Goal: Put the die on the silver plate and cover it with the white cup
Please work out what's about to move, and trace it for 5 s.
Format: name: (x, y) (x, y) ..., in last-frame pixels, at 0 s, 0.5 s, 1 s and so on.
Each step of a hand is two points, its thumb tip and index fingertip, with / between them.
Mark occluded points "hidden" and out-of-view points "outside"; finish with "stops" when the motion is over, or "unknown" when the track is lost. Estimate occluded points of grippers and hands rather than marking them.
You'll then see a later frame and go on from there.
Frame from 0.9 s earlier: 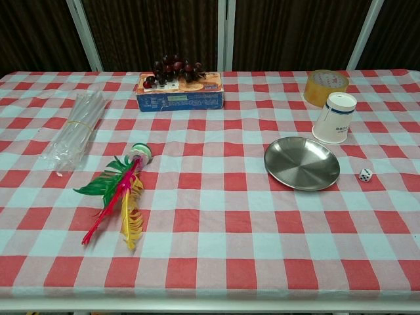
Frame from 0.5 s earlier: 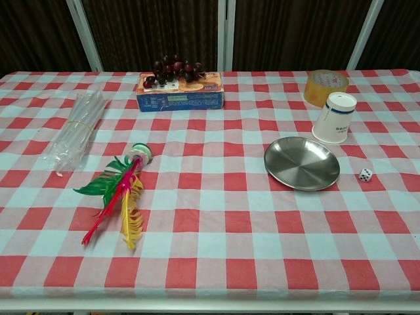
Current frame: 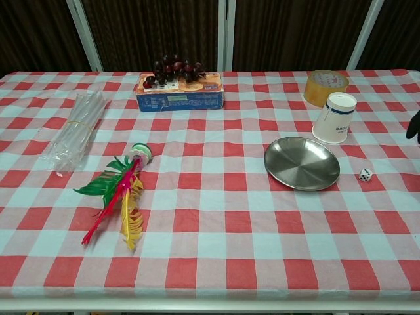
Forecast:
white die: (366, 175) (366, 175) (364, 172) (330, 152) (294, 170) (292, 171) (292, 171) (292, 171) (292, 171) hidden hidden
white paper cup: (334, 118) (334, 118) (334, 118) (334, 118) (334, 118) (334, 118) (333, 117) (323, 114) (293, 144) (293, 146) (301, 142)
right robot hand: (419, 161)/(408, 136) (382, 177)/(368, 159) (367, 179)/(358, 167) (333, 159)/(323, 148) (316, 148)/(283, 101) (384, 110)/(374, 81) (347, 118)/(329, 80) (327, 116)/(315, 96) (300, 146)/(282, 125) (300, 149)/(281, 128) (307, 145)/(289, 125)

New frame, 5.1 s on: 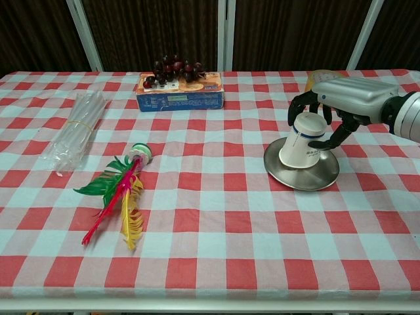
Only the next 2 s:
white paper cup: (303, 141) (305, 143) (307, 143) (303, 148) (306, 124)
right robot hand: (309, 144)/(291, 125) (312, 146)/(293, 127) (313, 146)/(293, 127) (309, 152)/(290, 132) (313, 128)/(294, 107)

